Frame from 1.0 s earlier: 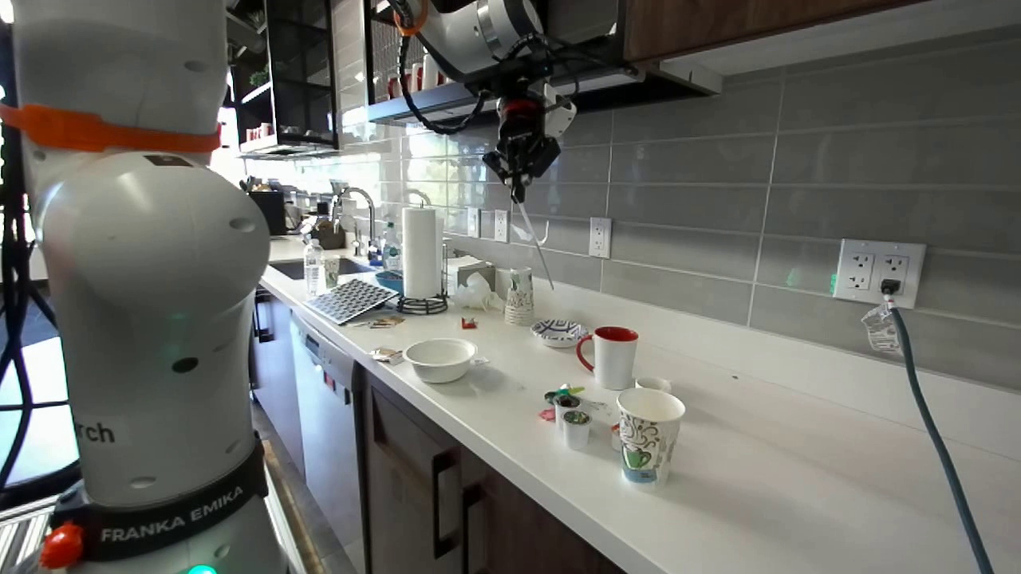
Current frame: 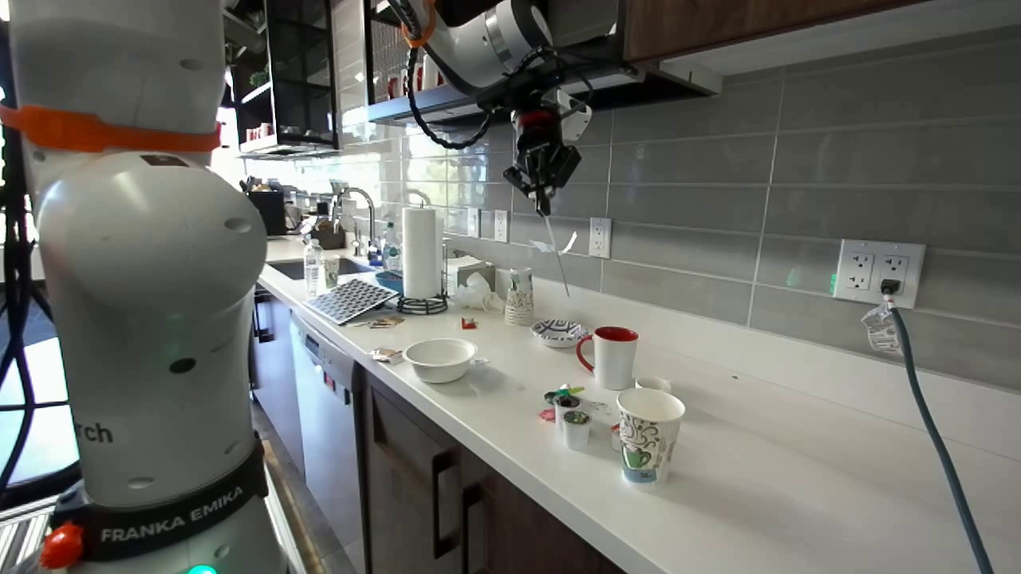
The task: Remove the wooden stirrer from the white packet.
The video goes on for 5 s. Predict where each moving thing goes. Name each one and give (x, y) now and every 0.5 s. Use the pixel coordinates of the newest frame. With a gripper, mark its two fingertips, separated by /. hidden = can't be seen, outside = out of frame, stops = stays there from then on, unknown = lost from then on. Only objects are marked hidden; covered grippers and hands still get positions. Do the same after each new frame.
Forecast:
white paper packet: (552, 238) (571, 256) (587, 266) (598, 270) (593, 271) (593, 281) (601, 288) (600, 282) (591, 267) (580, 253) (566, 244)
wooden stirrer: (558, 262) (577, 278) (592, 286) (601, 289) (595, 289) (594, 298) (601, 305) (599, 299) (590, 298) (579, 340) (577, 379)
gripper: (547, 212)/(546, 212) (567, 231)/(567, 231) (586, 240)/(586, 241) (600, 250)/(599, 250) (593, 256)/(593, 256) (593, 261)/(592, 261) (607, 264)/(607, 264) (602, 259)/(601, 259) (602, 231)/(601, 231) (589, 223)/(589, 223) (576, 195)/(575, 195)

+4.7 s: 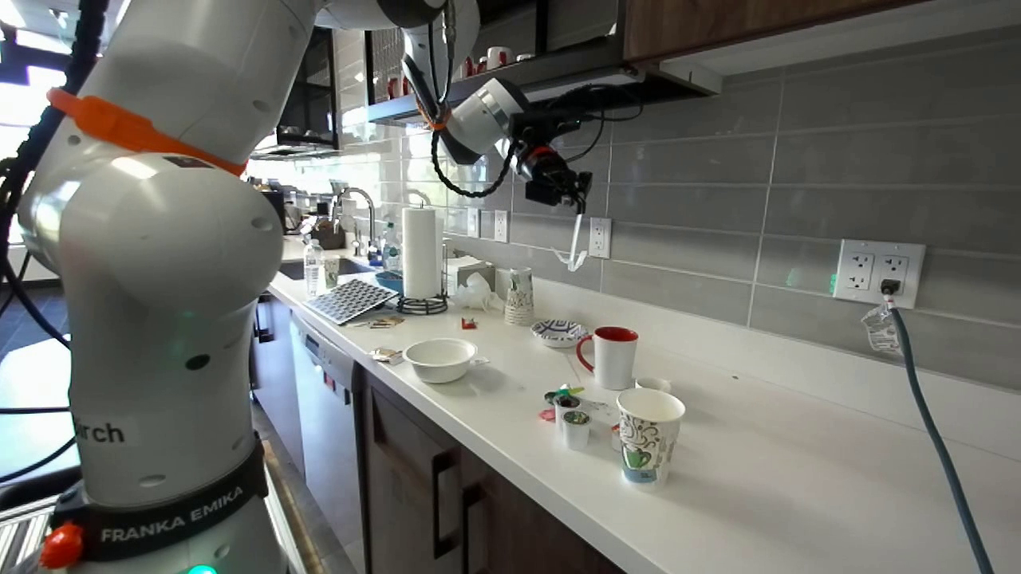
white paper packet: (574, 247) (559, 240) (544, 234) (522, 234) (502, 238) (496, 256) (498, 278) (511, 296) (522, 340) (531, 388) (533, 397)
wooden stirrer: (574, 371) (579, 385) (583, 398) stops
gripper: (585, 208)/(584, 208) (576, 192)/(576, 192) (561, 190)/(561, 190) (514, 206)/(514, 206) (504, 218)/(503, 218) (496, 242)/(495, 242) (497, 270)/(497, 270) (510, 293)/(509, 293) (516, 310)/(516, 310) (522, 315)/(502, 314) (529, 307)/(487, 302)

